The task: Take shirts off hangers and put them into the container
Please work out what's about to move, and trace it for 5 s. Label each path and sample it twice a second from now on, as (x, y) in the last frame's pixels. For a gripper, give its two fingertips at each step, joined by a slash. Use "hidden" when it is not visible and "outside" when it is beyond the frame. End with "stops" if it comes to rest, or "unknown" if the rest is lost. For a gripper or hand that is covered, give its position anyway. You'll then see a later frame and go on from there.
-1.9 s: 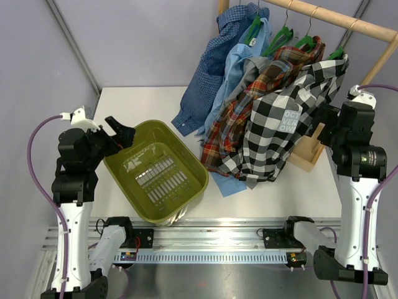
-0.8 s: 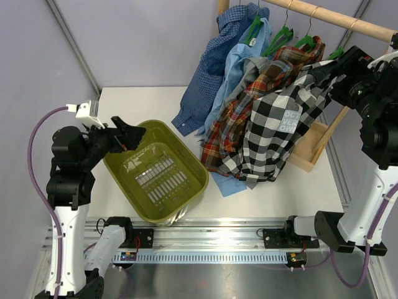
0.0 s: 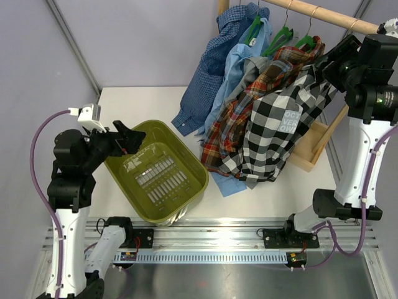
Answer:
black and white checked shirt: (283, 125) (292, 128) (301, 130) (302, 120) (302, 138) (299, 153) (268, 157) (253, 160) (251, 161) (249, 163) (247, 164)
green plastic hanger: (321, 76) (330, 75) (330, 67) (330, 51) (322, 80) (304, 104) (258, 114) (234, 120) (231, 122) (227, 127) (225, 129)
robot's left gripper: (124, 133)/(144, 132) (124, 133)/(145, 132) (126, 132)/(146, 131) (128, 130)/(148, 131) (132, 130)/(152, 133) (144, 121)/(163, 128) (140, 115)/(160, 131) (158, 116)/(172, 139) (192, 128)/(199, 148) (182, 119)/(192, 145) (191, 123)/(198, 144)
robot's right gripper: (318, 60)/(332, 73) (327, 76)/(337, 85) (333, 79)/(334, 79) (333, 70)/(333, 70) (333, 94)/(333, 94) (322, 134)/(322, 133) (279, 132)/(279, 132) (250, 138)/(250, 138) (249, 123)/(249, 123) (250, 127)/(250, 127) (247, 129)/(247, 128)

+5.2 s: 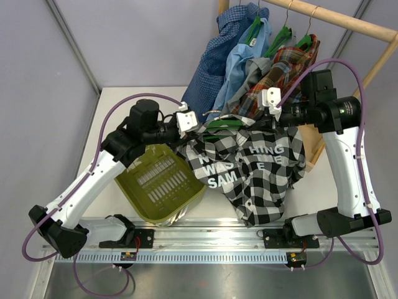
black and white checked shirt: (247, 164) (245, 155) (244, 152) (244, 154) (241, 161) (236, 169) (235, 172) (239, 169) (244, 163) (247, 159) (247, 160)
green plastic hanger: (225, 129) (223, 126) (222, 128) (220, 134) (217, 141) (215, 151) (214, 157) (218, 148) (227, 133) (233, 123) (232, 126)
robot's left gripper: (198, 134)/(198, 135) (199, 145)/(200, 146) (202, 150)/(203, 150) (202, 156)/(202, 156) (204, 159)/(204, 160) (194, 166)/(194, 167) (189, 168)/(189, 169) (192, 163)/(193, 164) (173, 126)/(192, 142) (194, 132)/(213, 136) (186, 122)/(186, 122)
robot's right gripper: (247, 127)/(247, 127) (246, 130)/(255, 108) (246, 135)/(259, 126) (232, 120)/(232, 120) (214, 134)/(214, 134) (239, 158)/(243, 132) (234, 167)/(231, 142) (230, 155)/(230, 154) (246, 138)/(246, 138) (244, 132)/(245, 132) (251, 136)/(251, 135)

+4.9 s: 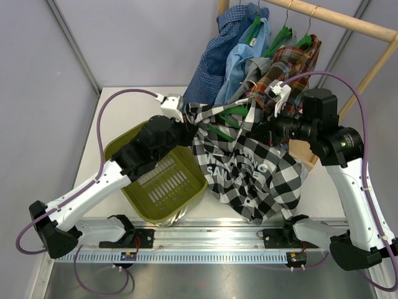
black and white checked shirt: (247, 159) (246, 165) (249, 167) (252, 168) (251, 167) (246, 164) (245, 164) (245, 164) (246, 164) (244, 158) (251, 166)
green plastic hanger: (233, 123) (229, 137) (231, 136) (233, 134) (231, 133) (226, 137) (227, 139) (228, 135) (229, 127) (231, 111) (231, 127)
robot's left gripper: (196, 127)/(196, 127) (174, 122)/(174, 122) (178, 124)/(187, 127) (190, 133)/(208, 137) (192, 125)/(192, 125) (179, 124)/(179, 124) (171, 118)/(175, 118) (175, 129)/(176, 129) (179, 132)/(180, 132) (175, 128)/(182, 134) (153, 110)/(170, 135)
robot's right gripper: (248, 133)/(248, 133) (251, 146)/(251, 145) (255, 143)/(255, 142) (253, 142)/(253, 141) (252, 141)/(253, 141) (250, 144)/(250, 143) (252, 148)/(252, 147) (252, 142)/(252, 141) (249, 136)/(249, 136) (250, 122)/(250, 121) (250, 134)/(250, 133)

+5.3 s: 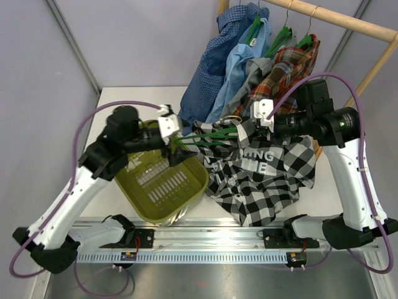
black and white checked shirt: (255, 171) (254, 174) (248, 174) (245, 173) (246, 172) (247, 166) (245, 177) (244, 182) stops
green plastic hanger: (231, 136) (225, 140) (216, 146) (201, 151) (195, 153) (173, 138) (182, 120) (208, 128) (224, 147) (227, 150) (252, 149)
robot's left gripper: (190, 125)/(197, 152) (205, 145)/(205, 145) (190, 152)/(190, 152) (179, 161)/(179, 162) (173, 166)/(173, 167) (144, 166)/(145, 166) (140, 152)/(140, 152) (180, 146)/(180, 146) (196, 160)/(196, 160) (194, 155)/(194, 156) (161, 117)/(178, 144)
robot's right gripper: (247, 138)/(247, 137) (244, 141)/(244, 140) (249, 152)/(249, 138) (261, 150)/(266, 137) (274, 144)/(274, 144) (288, 142)/(288, 142) (272, 168)/(275, 163) (277, 143)/(289, 116) (258, 148)/(261, 121) (249, 153)/(248, 141) (263, 160)/(267, 148)

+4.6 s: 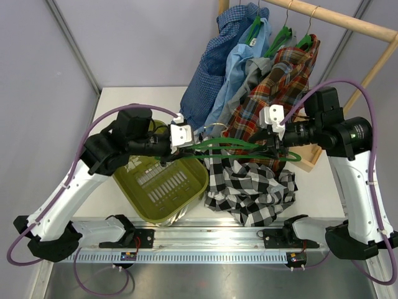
green plastic hanger: (227, 150) (262, 148) (266, 141) (262, 143) (254, 151) (247, 159) (237, 159) (227, 155) (223, 155) (239, 144) (286, 104)
robot's left gripper: (193, 152)/(194, 153) (148, 111)/(170, 138) (177, 123)/(194, 145) (188, 110)/(202, 139) (210, 129)/(211, 158) (215, 145)/(214, 149) (205, 152)/(205, 153) (199, 154)/(199, 154) (197, 153)/(197, 154) (196, 151)/(197, 155) (137, 90)/(163, 117)
robot's right gripper: (249, 153)/(249, 141) (267, 156)/(272, 145) (271, 140)/(278, 132) (260, 154)/(264, 145) (256, 165)/(257, 155) (256, 167)/(256, 156) (252, 163)/(253, 150) (247, 171)/(248, 147) (247, 172)/(247, 149) (248, 161)/(248, 161) (278, 130)/(278, 130)

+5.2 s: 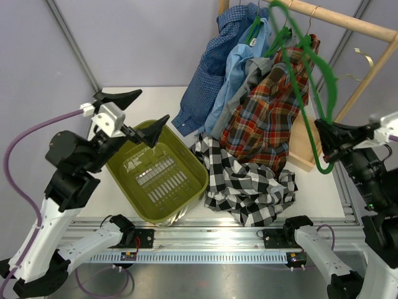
black and white checked shirt: (244, 182) (244, 182) (244, 182) (244, 182) (244, 182) (244, 182) (245, 183) (246, 185) (239, 178) (184, 130) (128, 100)
green plastic hanger: (308, 85) (333, 118) (332, 89) (340, 69) (341, 68) (340, 75) (341, 78) (342, 76) (342, 74) stops
robot's left gripper: (143, 91)/(169, 114) (158, 95)/(181, 115) (166, 103)/(187, 123) (169, 110)/(188, 130) (177, 124)/(191, 147) (182, 132)/(194, 156) (228, 165)/(231, 192) (233, 182)/(234, 188) (234, 154)/(234, 154) (106, 9)/(106, 10) (123, 21)/(123, 21)
robot's right gripper: (318, 117)/(318, 117) (334, 146)/(334, 146) (331, 100)/(331, 100) (341, 74)/(341, 74) (336, 81)/(336, 81) (320, 85)/(337, 92) (297, 119)/(325, 113) (287, 142)/(312, 134) (286, 142)/(310, 134) (283, 140)/(307, 132) (283, 140)/(307, 132)

